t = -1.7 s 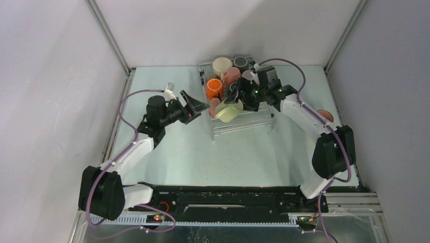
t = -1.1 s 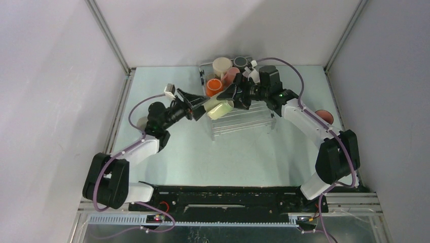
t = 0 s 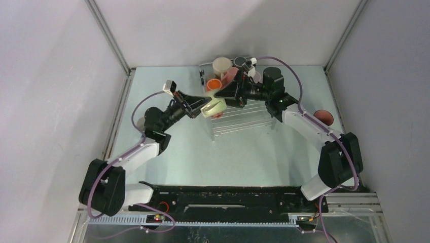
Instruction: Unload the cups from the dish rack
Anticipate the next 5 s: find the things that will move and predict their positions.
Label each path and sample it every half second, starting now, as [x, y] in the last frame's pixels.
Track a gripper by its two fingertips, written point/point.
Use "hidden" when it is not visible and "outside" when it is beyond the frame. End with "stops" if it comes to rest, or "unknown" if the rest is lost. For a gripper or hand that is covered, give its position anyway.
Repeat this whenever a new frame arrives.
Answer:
pale yellow-green mug: [214, 107] [198, 107] [181, 115] [170, 124] stops
robot's left gripper: [211, 98]/[211, 98] [204, 102]/[204, 102] [185, 114]/[185, 114] [178, 122]/[178, 122] [176, 124]/[176, 124] [175, 126]/[178, 126] [169, 120]/[186, 120] [178, 107]/[194, 106] [181, 105]/[197, 105] [183, 104]/[199, 104] [187, 106]/[201, 105]
robot's right gripper: [215, 95]/[221, 102] [227, 94]/[233, 100] [231, 101]/[241, 106] [229, 106]/[241, 110] [225, 110]/[237, 113] [223, 111]/[235, 113] [220, 107]/[234, 109] [210, 101]/[228, 100] [208, 105]/[224, 103] [210, 106]/[222, 104] [212, 106]/[224, 105]

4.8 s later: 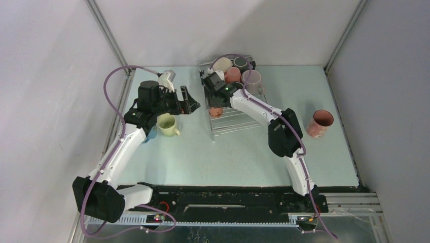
small salmon-pink cup: [216, 108] [216, 107] [217, 106] [215, 103] [212, 100] [208, 102] [201, 106] [192, 115] [189, 119] stops
robot's left gripper: [184, 105]/[199, 105] [193, 109]/[205, 108] [201, 111]/[207, 104] [208, 105]/[207, 99] [210, 100]/[209, 99] [210, 103]/[210, 103] [203, 108]/[203, 108] [194, 119]/[194, 119] [192, 122]/[192, 122] [192, 125]/[192, 125] [192, 125]/[194, 126]
robot's right gripper: [210, 106]/[222, 104] [216, 102]/[228, 102] [219, 98]/[228, 103] [213, 95]/[220, 101] [212, 93]/[217, 100] [213, 94]/[221, 104] [227, 94]/[238, 102] [236, 96]/[250, 103] [240, 99]/[254, 105] stops

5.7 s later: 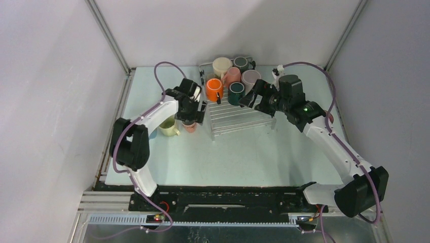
dark teal mug: [236, 93] [236, 93] [236, 93] [236, 93] [236, 93] [235, 92] [234, 85] [229, 84] [224, 87] [221, 87] [218, 85]
robot's left gripper: [186, 121]/[201, 124] [185, 108]/[202, 111] [184, 102]/[201, 105] [183, 101]/[201, 105] [184, 101]/[201, 105] [184, 101]/[201, 104] [192, 99]/[207, 99] [207, 95]/[211, 89] [210, 90]/[210, 82] [213, 87]/[211, 80] [215, 83]/[214, 83]
robot's right gripper: [240, 102]/[254, 107] [239, 100]/[255, 104] [237, 101]/[253, 98] [236, 101]/[247, 98] [237, 103]/[244, 101] [238, 103]/[240, 103] [238, 95]/[241, 94] [231, 97]/[233, 97] [225, 100]/[226, 100] [220, 100]/[221, 101] [216, 99]/[217, 100]

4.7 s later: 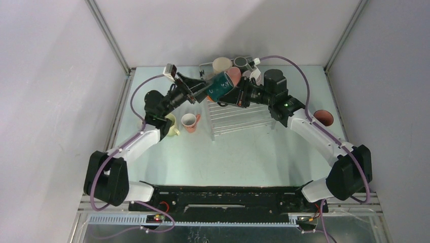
dark teal mug: [220, 87] [217, 88] [214, 100] [202, 115] [175, 136] [164, 149] stops
robot's left gripper: [214, 86]/[212, 81] [215, 83]/[215, 83] [217, 89]/[217, 89] [207, 108]/[207, 108] [181, 132]/[181, 132] [172, 146]/[172, 146] [170, 146]/[170, 146] [170, 148]/[170, 148] [168, 147]/[173, 145] [165, 147]/[175, 143] [165, 134]/[182, 129]
robot's right gripper: [219, 100]/[220, 101] [216, 100]/[217, 100] [218, 99]/[228, 103] [235, 102]/[249, 105] [238, 105]/[254, 107] [239, 109]/[255, 110] [244, 111]/[260, 113] [244, 112]/[260, 113] [243, 113]/[259, 114] [242, 113]/[258, 114] [236, 112]/[253, 113]

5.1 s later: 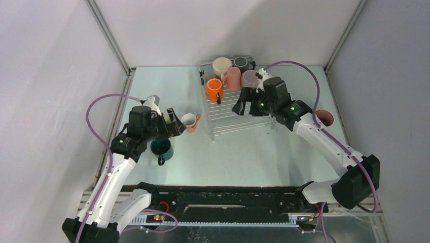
orange mug with black handle: [214, 90] [214, 90] [214, 90] [215, 90] [216, 90] [218, 86] [223, 84] [229, 90] [227, 89] stops
robot's left gripper: [168, 131]/[185, 126] [181, 124]/[195, 122] [184, 123]/[197, 122] [185, 123]/[198, 122] [185, 121]/[198, 119] [187, 113]/[198, 110] [194, 100]/[201, 93] [206, 98]/[211, 90] [217, 96]/[219, 87] [221, 85]/[219, 77] [225, 82]/[222, 76]
robot's right gripper: [233, 109]/[250, 110] [217, 99]/[234, 95] [214, 98]/[225, 95] [216, 100]/[222, 98] [217, 99]/[219, 99] [220, 94]/[222, 93] [225, 99]/[227, 98] [231, 102]/[233, 102] [229, 104]/[230, 104] [227, 101]/[228, 102] [227, 99]/[227, 100]

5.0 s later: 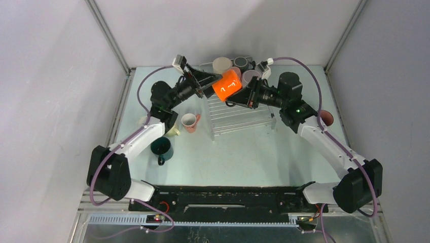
orange mug with black handle: [227, 86] [229, 86] [230, 86] [229, 88] [225, 88] [216, 90] [203, 110] [189, 132] [187, 142] [187, 145] [187, 146]
robot's left gripper: [224, 82]/[222, 76] [225, 83]/[224, 77] [228, 83]/[228, 83] [227, 84]/[227, 84] [226, 83]/[226, 83] [218, 84]/[218, 84] [207, 101]/[207, 101] [197, 133]/[197, 133] [196, 142]/[196, 142] [195, 148]/[195, 148] [192, 146]/[199, 148]
robot's right gripper: [227, 99]/[227, 100] [227, 100]/[228, 100] [228, 103]/[229, 103] [227, 104]/[231, 105] [227, 105]/[235, 107] [234, 107]/[242, 109] [238, 109]/[248, 110] [240, 109]/[253, 112] stops

